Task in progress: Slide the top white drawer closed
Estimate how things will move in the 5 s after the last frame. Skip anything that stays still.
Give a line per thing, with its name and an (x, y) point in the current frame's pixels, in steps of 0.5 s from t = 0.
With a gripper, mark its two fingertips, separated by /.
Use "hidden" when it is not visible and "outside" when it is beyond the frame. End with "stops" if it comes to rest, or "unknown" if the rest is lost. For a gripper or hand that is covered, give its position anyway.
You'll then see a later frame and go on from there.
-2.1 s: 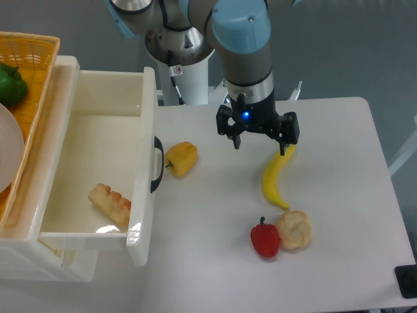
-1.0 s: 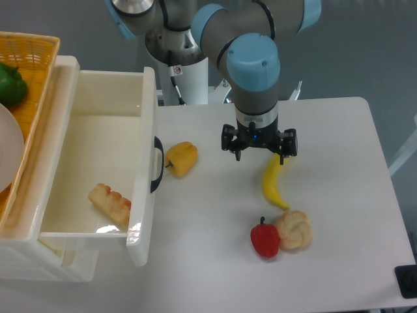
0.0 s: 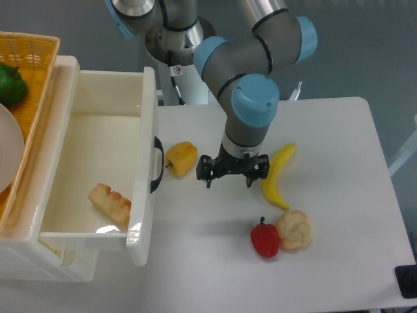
top white drawer with black handle: (104, 163) (104, 163) (104, 163) (104, 163) (104, 163) (100, 163) (93, 162) (87, 162) (81, 162) (73, 162) (66, 162)
long ridged bread loaf: (111, 204) (111, 204) (111, 204) (111, 204) (111, 204) (106, 204) (98, 203) (91, 203) (84, 203) (76, 203) (68, 203)
gripper: (244, 185)/(207, 185) (236, 190)/(199, 189) (221, 190)/(186, 188) (214, 191)/(178, 188) (210, 191)/(174, 188) (202, 192)/(166, 187) (195, 189)/(159, 184) (189, 190)/(152, 185) (185, 191)/(148, 185) (177, 190)/(139, 183) (173, 190)/(135, 183)

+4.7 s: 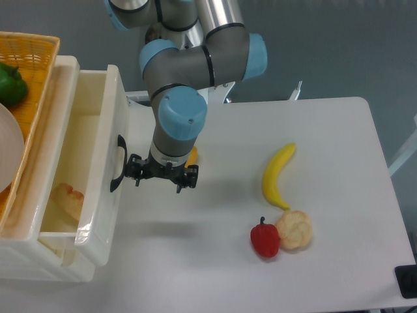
top white drawer with black handle: (70, 162) (65, 162) (59, 162) (51, 162) (48, 162) (47, 162) (45, 162) stops
long ridged bread loaf: (72, 203) (66, 203) (59, 204) (50, 205) hidden hidden hidden hidden hidden hidden hidden
gripper: (176, 189)/(138, 183) (170, 190)/(132, 183) (165, 190)/(127, 183) (156, 190)/(118, 182) (154, 189)/(116, 182) (152, 188)/(113, 181) stops

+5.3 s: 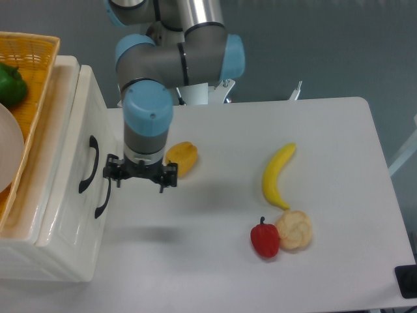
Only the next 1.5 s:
gripper: (157, 189)/(118, 184) (202, 187)/(162, 183) (240, 178)/(200, 172) (275, 160)/(235, 152)

